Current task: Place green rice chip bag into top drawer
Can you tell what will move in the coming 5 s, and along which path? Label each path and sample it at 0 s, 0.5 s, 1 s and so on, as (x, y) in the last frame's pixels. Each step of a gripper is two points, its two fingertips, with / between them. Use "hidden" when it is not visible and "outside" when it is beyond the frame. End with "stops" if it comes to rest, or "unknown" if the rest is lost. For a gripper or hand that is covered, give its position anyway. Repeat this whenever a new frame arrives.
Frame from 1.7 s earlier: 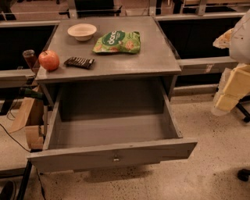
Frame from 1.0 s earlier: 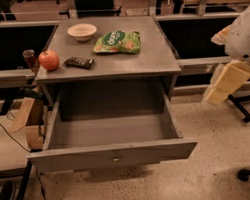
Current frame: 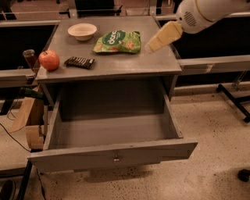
green rice chip bag: (118, 42) (118, 42) (118, 42) (118, 42) (118, 42) (118, 42) (118, 42) (119, 42) (123, 41) (123, 41) (121, 41)
robot gripper: (146, 51)/(153, 44) (145, 49)/(152, 42) (137, 45)/(144, 39) (124, 40)/(132, 34) (108, 36)/(116, 31) (93, 35)/(102, 30) (89, 39)/(100, 34) (91, 44)/(103, 36) (97, 46)/(109, 38) (100, 48)/(113, 39) (107, 47)/(115, 39)

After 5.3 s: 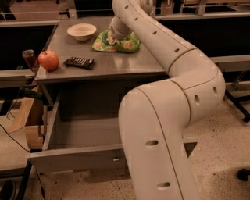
robot gripper: (112, 44)/(116, 39) (110, 43)/(113, 40) (110, 43)/(112, 40) (110, 44)/(112, 40) (106, 45)/(111, 40) (101, 47)/(110, 40) (96, 48)/(108, 39) (96, 51)/(108, 40) (97, 53)/(109, 41) (100, 54)/(110, 41) (104, 51)/(111, 41)

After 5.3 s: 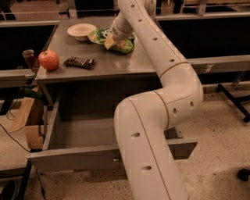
green rice chip bag: (112, 40) (113, 39) (116, 35) (123, 25) (131, 14) (128, 23) (123, 29) (110, 42) (102, 70) (120, 91) (132, 106)
robot gripper: (107, 49)/(112, 41) (109, 46)/(112, 40) (112, 40)/(115, 36) (120, 30)/(122, 26) (127, 19)/(129, 15) (124, 28)/(126, 24) (120, 34)/(122, 30) (110, 48)/(113, 43) (104, 77)/(106, 71) (120, 96)/(122, 91) (131, 111)/(132, 106)

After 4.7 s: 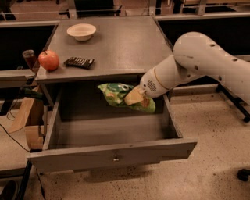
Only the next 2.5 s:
green rice chip bag: (127, 97) (135, 110) (141, 119) (143, 121) (140, 126) (134, 130)
robot gripper: (126, 103)/(127, 98) (134, 114)/(135, 110) (139, 123)/(141, 119) (141, 125)/(142, 121) (138, 126)/(141, 119) (133, 126)/(140, 115)

